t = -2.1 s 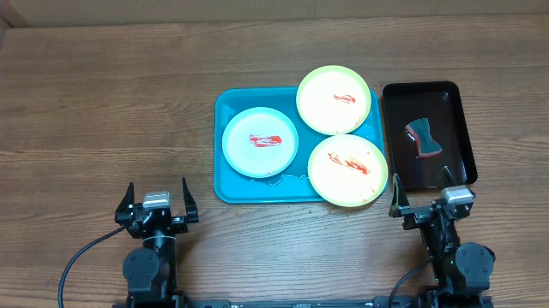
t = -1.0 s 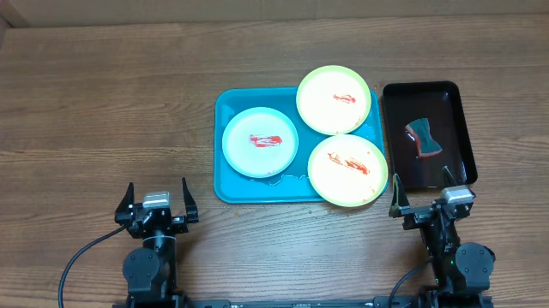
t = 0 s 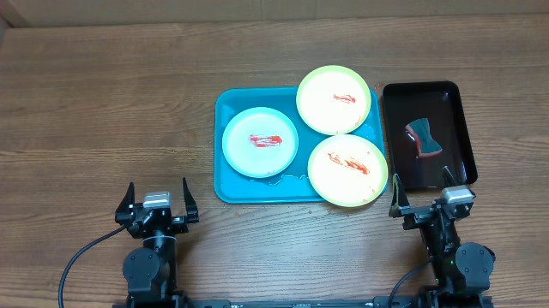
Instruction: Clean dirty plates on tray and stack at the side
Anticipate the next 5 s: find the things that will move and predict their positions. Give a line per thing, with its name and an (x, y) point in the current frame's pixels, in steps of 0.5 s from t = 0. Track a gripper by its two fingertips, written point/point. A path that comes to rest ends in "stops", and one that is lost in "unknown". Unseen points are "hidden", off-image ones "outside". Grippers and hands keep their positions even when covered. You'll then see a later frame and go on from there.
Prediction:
left gripper: (131, 182)/(184, 178) (137, 174)/(191, 174) (144, 160)/(197, 162) (169, 135)/(207, 126) (212, 110)/(226, 102) (224, 113)/(239, 108) (229, 121)/(243, 118) (224, 132)/(238, 130) (222, 136)/(237, 133) (223, 140)/(237, 138) (227, 141)/(234, 139)
right gripper: (395, 175)/(445, 167) (400, 172)/(452, 164) (408, 167)/(464, 157) (419, 157)/(466, 139) (418, 152)/(416, 111) (411, 140)/(410, 104) (409, 132)/(410, 98) (411, 131)/(415, 96) (411, 131)/(415, 96) (411, 131)/(415, 96) (422, 128)/(426, 95)

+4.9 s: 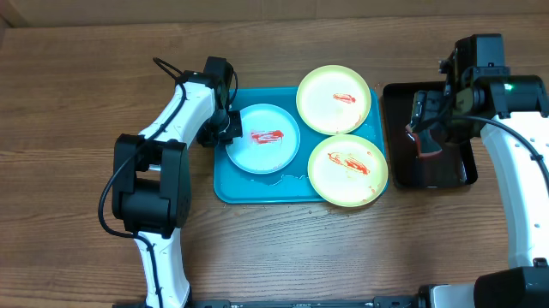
right gripper: (413, 130)/(417, 96) (455, 120)/(461, 91) (428, 148)/(433, 122) (421, 148)/(420, 123) (426, 149)/(421, 124) (427, 146)/(422, 122) (427, 145)/(417, 131) (425, 144)/(411, 133) (426, 143)/(413, 136) (428, 142)/(415, 137) (429, 136)/(416, 131)

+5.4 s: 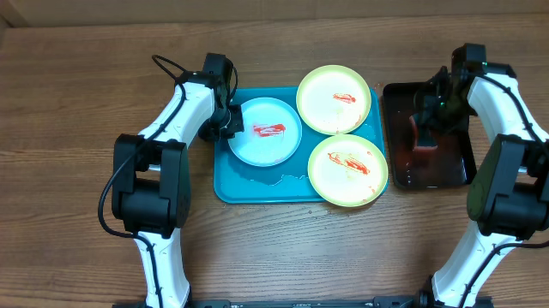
green and red sponge: (424, 133) (429, 127) (435, 121) (443, 109) (461, 78) (449, 109) (434, 113) (415, 105) (353, 102) (281, 112) (284, 129)
right gripper: (431, 131)/(418, 127) (435, 127)/(423, 121) (440, 122)/(429, 115) (447, 114)/(436, 105) (463, 88)/(452, 80) (451, 119)/(440, 110) (438, 117)/(427, 109) (422, 109)/(411, 100) (360, 107)/(351, 97) (287, 118)/(275, 111) (290, 131)/(276, 127)

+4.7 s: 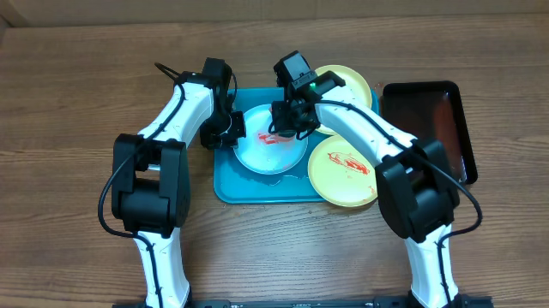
green and red sponge: (283, 122) (284, 133) (262, 137) (270, 142) (279, 135) (265, 131) (256, 138) (249, 134) (253, 124) (279, 130) (270, 137)
right gripper: (289, 126)/(276, 122) (290, 135)/(276, 131) (269, 139)/(255, 134) (276, 144)/(262, 141) (286, 137)/(272, 134) (272, 134)/(258, 129) (263, 141)/(249, 135) (255, 137)/(243, 130) (260, 127)/(247, 121) (286, 132)/(272, 127) (277, 139)/(263, 134)

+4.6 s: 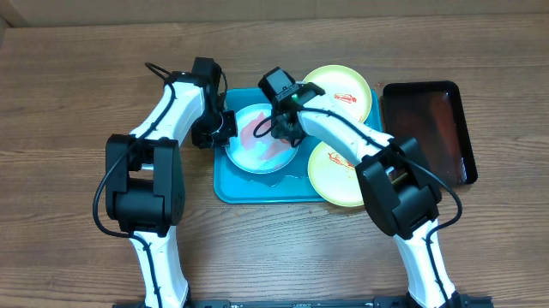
green and red sponge: (284, 131) (266, 139) (249, 147) (271, 135) (281, 130) (262, 140) (250, 137) (257, 130) (262, 139) (268, 143) (280, 127)
right gripper: (291, 133)/(277, 128) (274, 141)/(260, 136) (256, 148)/(242, 143) (278, 136)/(265, 131) (288, 132)/(274, 127) (269, 141)/(255, 137) (258, 139)/(245, 132) (264, 133)/(254, 125) (269, 141)/(256, 135) (275, 145)/(261, 140) (286, 131)/(275, 122)

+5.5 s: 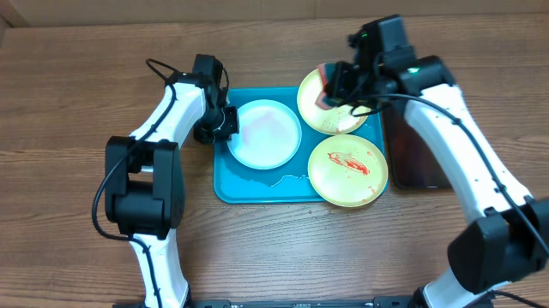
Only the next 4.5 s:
light blue plate: (263, 134) (247, 127) (237, 127) (239, 98) (238, 88) (240, 99) (243, 115) (211, 128) (171, 141) (165, 147)
green and red sponge: (327, 86) (352, 78) (356, 79) stops
left gripper: (226, 137)/(233, 135) (217, 128)/(223, 127) (214, 128)/(221, 128) (217, 107)/(224, 108) (219, 91)/(226, 92) (217, 103)/(224, 103) (213, 121)/(220, 120) (180, 139)/(187, 137) (139, 156)/(145, 153) (135, 166)/(141, 160)
right gripper: (333, 92)/(328, 80) (357, 84)/(353, 72) (360, 86)/(358, 73) stops

